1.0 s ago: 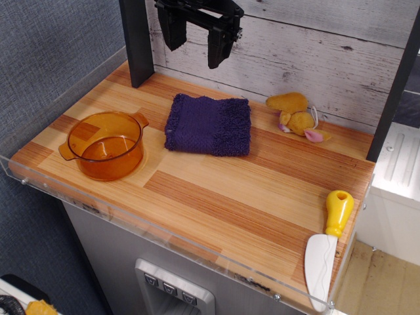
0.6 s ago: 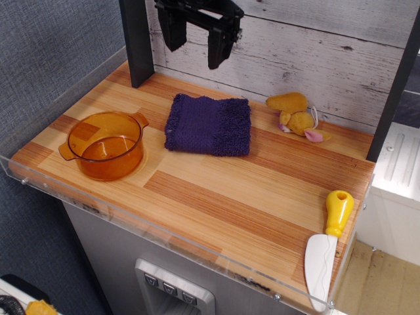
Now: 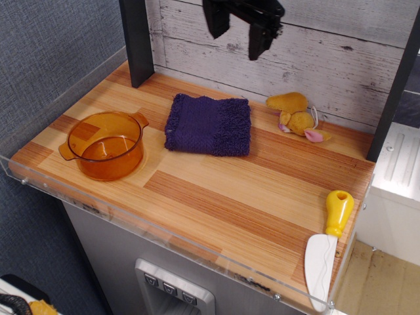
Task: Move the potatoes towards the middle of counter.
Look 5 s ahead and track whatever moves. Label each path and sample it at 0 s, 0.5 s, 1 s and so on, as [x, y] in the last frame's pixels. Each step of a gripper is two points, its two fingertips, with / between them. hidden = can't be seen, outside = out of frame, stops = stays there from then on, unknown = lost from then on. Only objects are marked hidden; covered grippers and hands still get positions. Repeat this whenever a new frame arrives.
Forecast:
yellow plush mouse: [297, 116] [297, 116] [297, 116] [301, 117] [304, 118] [304, 117] [306, 102] [298, 82] [290, 62] [244, 112] [192, 116]
black gripper: [218, 37]/[255, 59] [242, 70]/[276, 94] [253, 105]/[283, 130] [257, 115]/[286, 141] [264, 131]/[276, 143] [265, 138]/[272, 144] [266, 127]/[272, 131] [253, 110]/[260, 114] [240, 94]/[247, 98] [190, 143]/[199, 147] [142, 152]/[150, 156]

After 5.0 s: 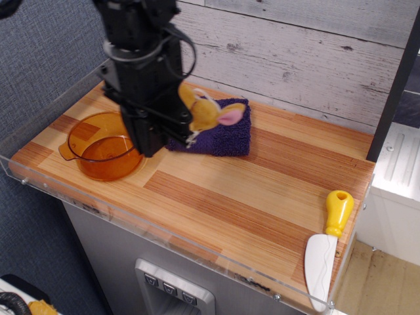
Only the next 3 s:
yellow plush mouse: [192, 116] [197, 148] [216, 171] [210, 179] stops
black gripper: [142, 152]/[150, 156] [147, 177]/[156, 181] [174, 192]/[182, 196] [162, 189]/[183, 204] [154, 184]/[190, 211] [179, 148]/[215, 175] [212, 83]/[248, 114]

